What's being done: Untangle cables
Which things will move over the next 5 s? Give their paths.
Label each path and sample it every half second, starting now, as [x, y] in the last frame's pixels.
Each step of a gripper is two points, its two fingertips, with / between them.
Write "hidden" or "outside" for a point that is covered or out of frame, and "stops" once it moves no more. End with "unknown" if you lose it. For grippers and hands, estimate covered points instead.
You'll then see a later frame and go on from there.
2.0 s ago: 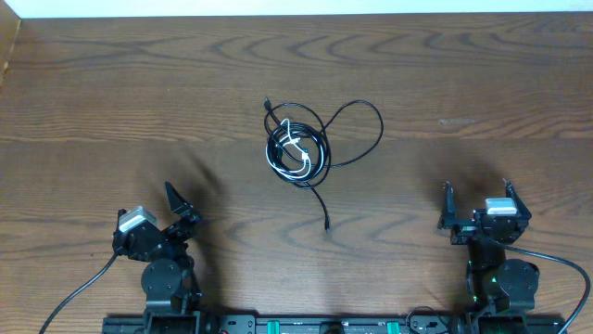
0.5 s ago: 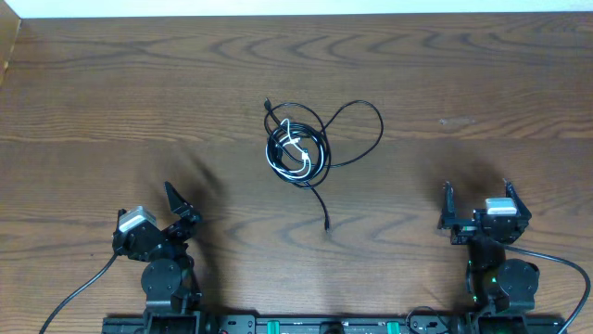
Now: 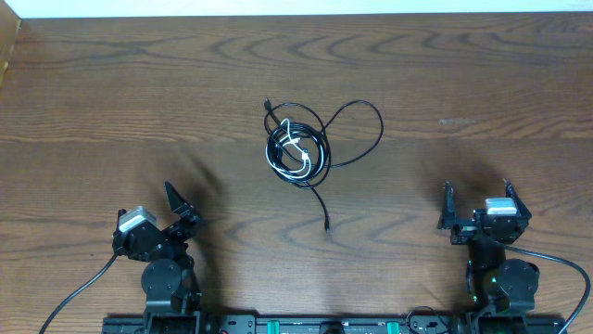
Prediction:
robot's left gripper: [126, 210]/[167, 185] [124, 211]/[166, 185] [141, 182]/[188, 171] [120, 139]/[174, 125] [108, 153]/[168, 137] [94, 127]/[162, 112] [101, 141]/[170, 133] [102, 151]/[169, 139] [143, 137]/[200, 127] [149, 112]/[201, 108] [183, 143]/[225, 135]
robot's right gripper: [448, 186]/[503, 184] [448, 186]/[503, 184] [448, 186]/[503, 184] [446, 181]/[503, 175] [478, 144]/[545, 142] [420, 134]/[469, 99] [415, 164]/[458, 115] [433, 129]/[483, 111] [404, 137]/[453, 124] [380, 108]/[428, 91] [384, 109]/[432, 90]

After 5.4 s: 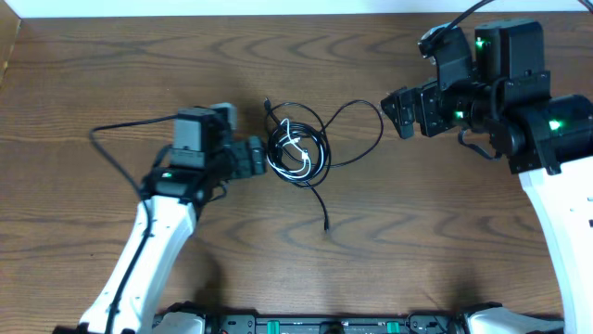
long black cable: [320, 148] [320, 148] [320, 148] [321, 149] [322, 149] [325, 158] [327, 162] [329, 162] [332, 147] [317, 162] [280, 215]
short black cable: [296, 148] [296, 148] [296, 148] [298, 150] [300, 149] [305, 158] [304, 157] [305, 156] [313, 154] [309, 179] [295, 221]
white cable: [292, 153] [292, 153] [292, 153] [294, 154] [297, 154] [300, 161] [300, 161] [301, 161] [310, 161] [310, 183] [296, 220]
robot's left gripper: [229, 153]/[266, 147] [253, 165]/[287, 163] [256, 151]/[291, 150] [249, 161]/[283, 163] [273, 158]/[289, 159] [280, 159]/[282, 159] [275, 127]/[277, 128] [294, 106]/[296, 106] [289, 71]/[291, 72] [260, 13]/[263, 13] outside
robot's right gripper: [383, 105]/[431, 85] [400, 112]/[454, 86] [390, 122]/[439, 92] [391, 133]/[439, 101] [392, 137]/[441, 103] [396, 135]/[446, 102] [391, 122]/[440, 98] [382, 123]/[428, 102] [360, 139]/[395, 121] [339, 154]/[372, 132] [305, 181]/[327, 160]

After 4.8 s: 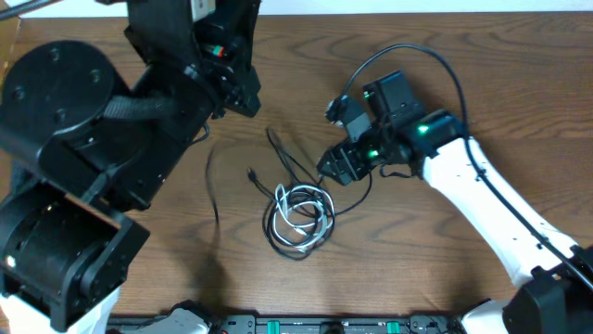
long black cable: [292, 199] [280, 215] [280, 215] [280, 215] [280, 217] [287, 209] [302, 184] [315, 156] [328, 128] [334, 111] [332, 110]
short black cable: [295, 217] [295, 221] [295, 221] [295, 221] [295, 223] [301, 214] [313, 184] [326, 157] [339, 130] [346, 113] [343, 112]
white cable: [302, 216] [296, 220] [296, 220] [296, 220] [295, 222] [299, 211] [312, 179] [328, 153] [345, 128] [354, 112] [351, 113]
robot's left gripper: outside [222, 74]/[246, 79] [226, 120]/[243, 121] [214, 144]/[231, 144] [216, 143]/[235, 143] [217, 142]/[236, 142] [258, 128]/[275, 128] [303, 126]/[318, 128] [317, 124]/[332, 125] [317, 125]/[330, 117] [329, 122]/[338, 110]
robot's right gripper: [318, 169]/[339, 152] [315, 172]/[339, 151] [324, 193]/[353, 175] [316, 216]/[337, 206] [322, 225]/[334, 220] [317, 201]/[317, 201] [326, 105]/[326, 105] [349, 36]/[349, 36] [356, 15]/[356, 15] [346, 21]/[346, 21] [329, 26]/[329, 26]

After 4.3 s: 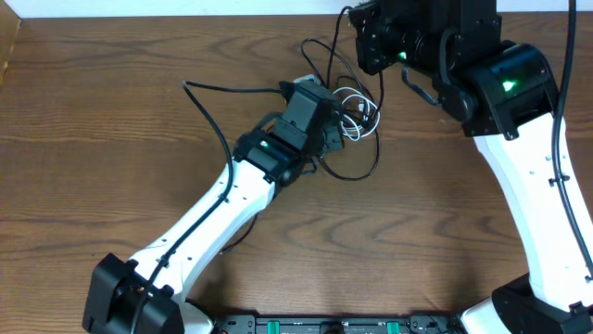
long black cable: [335, 111] [333, 110] [330, 110] [319, 122] [325, 112] [352, 132] [379, 134] [419, 151] [459, 167] [425, 152] [392, 137]
short black cable: [347, 113] [344, 112] [341, 111] [305, 125] [297, 117] [324, 137] [355, 140] [419, 165] [482, 190] [448, 166] [414, 142]
white cable: [355, 112] [352, 113] [349, 113] [294, 117] [260, 91] [253, 102] [242, 100] [343, 136] [443, 173] [416, 155] [389, 138]
robot's left gripper: [322, 128]/[337, 124] [321, 113]/[330, 101] [336, 119]/[337, 118] [242, 77]/[243, 75] [162, 17]/[163, 16] outside outside outside outside [142, 18]/outside [268, 76]/[303, 68]
robot's right gripper: [351, 17]/[351, 17] [332, 29]/[332, 29] [333, 24]/[333, 24] [415, 21]/[415, 21] [457, 63]/[457, 63] [494, 89]/[494, 89] [538, 95]/[538, 95] outside [586, 105]/[586, 105] [457, 55]/[457, 55] outside

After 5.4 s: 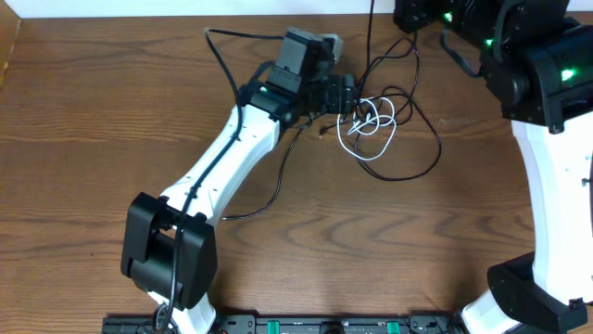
long black cable: [365, 125] [361, 126] [359, 128] [349, 125] [344, 124] [356, 128] [364, 130] [361, 130] [357, 130] [359, 140] [357, 150]
short black cable: [387, 122] [382, 122] [378, 126] [357, 135] [351, 140] [370, 143] [382, 145] [380, 145] [378, 145] [375, 151] [367, 156]
white cable: [368, 124] [359, 126] [355, 129] [332, 131] [326, 131] [348, 129] [361, 128] [360, 127] [359, 128] [353, 134] [342, 137]
robot's left gripper: [330, 89]/[361, 90] [347, 100]/[358, 102] [344, 103]/[346, 103] [289, 65]/[291, 65] [225, 46]/[251, 48] [300, 100]/[322, 102] [319, 122]/[339, 126] [334, 132]/[353, 139] [330, 116]/[346, 120] [335, 119]/[336, 120] [320, 94]/[322, 95]

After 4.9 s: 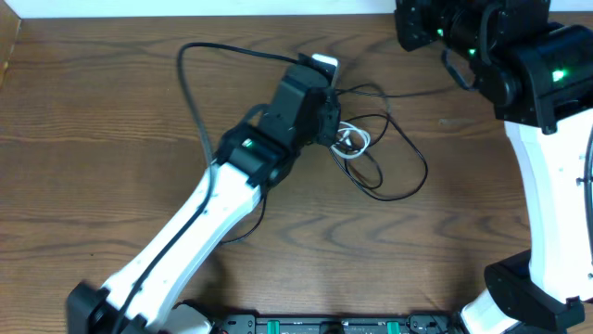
long black cable: [361, 148] [341, 154] [320, 160] [317, 161] [317, 161] [317, 161] [317, 161] [319, 156] [412, 121] [445, 109] [430, 113]
short black cable: [372, 156] [347, 158] [322, 161] [317, 161] [317, 161] [317, 161] [317, 161] [321, 158] [398, 126] [434, 117] [415, 125]
white cable: [348, 138] [316, 130] [283, 122] [292, 138] [292, 139] [292, 140] [291, 139] [310, 108] [460, 59] [456, 31] [399, 32]
robot's left gripper: [326, 101]/[328, 101] [278, 38]/[280, 38] outside [221, 1]/[256, 7] [213, 34]/[247, 41] [208, 39]/[242, 45] [215, 42]/[249, 48] [214, 42]/[247, 49] [214, 46]/[247, 52] [266, 57]/[291, 62] [290, 58]/[309, 65]
robot's right gripper: outside [379, 49]/[395, 43] [327, 96]/[345, 85] [323, 112]/[340, 101] [292, 145]/[306, 132] [297, 138]/[310, 124] [296, 122]/[310, 105] [325, 91]/[325, 91] [545, 15]/[545, 15] outside outside

